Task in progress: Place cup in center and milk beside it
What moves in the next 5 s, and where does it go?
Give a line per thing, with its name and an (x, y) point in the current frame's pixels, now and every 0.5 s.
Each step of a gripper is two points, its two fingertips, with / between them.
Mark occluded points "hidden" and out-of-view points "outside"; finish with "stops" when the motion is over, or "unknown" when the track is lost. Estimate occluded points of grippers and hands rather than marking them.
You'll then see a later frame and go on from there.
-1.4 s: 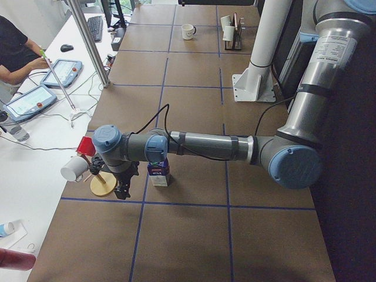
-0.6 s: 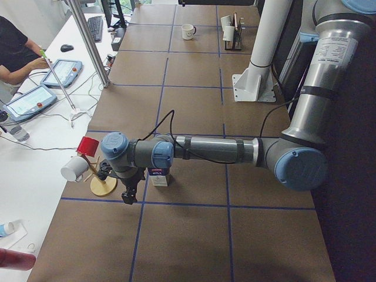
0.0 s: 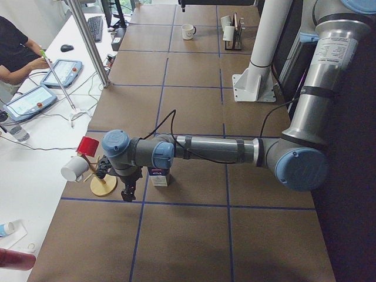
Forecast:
white mug with dark handle: (188, 32) (188, 32) (188, 32) (188, 32) (185, 45) (181, 60) (176, 69) (170, 79) stops
robot's left gripper: (133, 199)/(140, 179) (134, 197)/(141, 177) (134, 196)/(141, 176) (134, 196)/(141, 176) (134, 195)/(141, 175) (135, 195)/(142, 175) (135, 194)/(141, 174) (132, 186)/(139, 167) (135, 175)/(139, 156) (141, 170)/(144, 152) (149, 173)/(151, 156)
robot's right gripper: (187, 20)/(186, 16) (188, 29)/(189, 26) (191, 35)/(191, 31) (191, 38)/(192, 35) (189, 39)/(189, 38) (183, 58)/(183, 58) (173, 72)/(173, 72) (171, 73)/(171, 73) (171, 69)/(174, 66) (172, 68)/(177, 64) (173, 70)/(178, 66)

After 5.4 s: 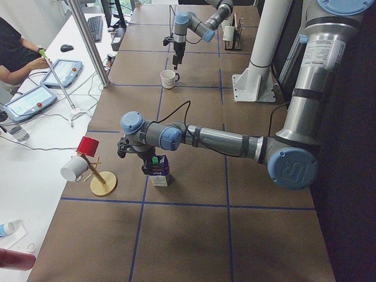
blue and white milk carton: (159, 171) (157, 141) (156, 111) (159, 96) (163, 87) (165, 82) stops
robot's left gripper: (152, 173)/(154, 157) (151, 158)/(153, 151) (149, 110)/(150, 104) (157, 85)/(157, 81) (163, 78)/(164, 74) (163, 78)/(163, 74) (159, 74)/(159, 63) (146, 79)/(150, 69) (124, 131)/(133, 117) (125, 166)/(135, 148) (128, 182)/(139, 163)
robot's right gripper: (174, 70)/(179, 66) (175, 69)/(179, 65) (179, 51)/(183, 48) (180, 47)/(184, 44) (181, 48)/(184, 45) (180, 48)/(184, 45) (180, 47)/(183, 44) (177, 33)/(181, 31) (184, 22)/(185, 20) (187, 18)/(187, 16) (187, 19)/(187, 16)

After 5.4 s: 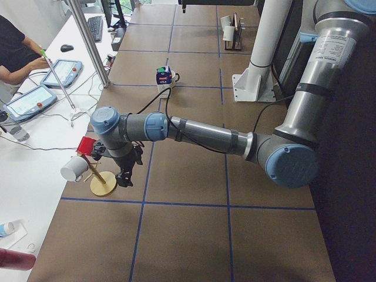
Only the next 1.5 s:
robot's left gripper: (131, 185)/(140, 166) (137, 190)/(144, 170) stops

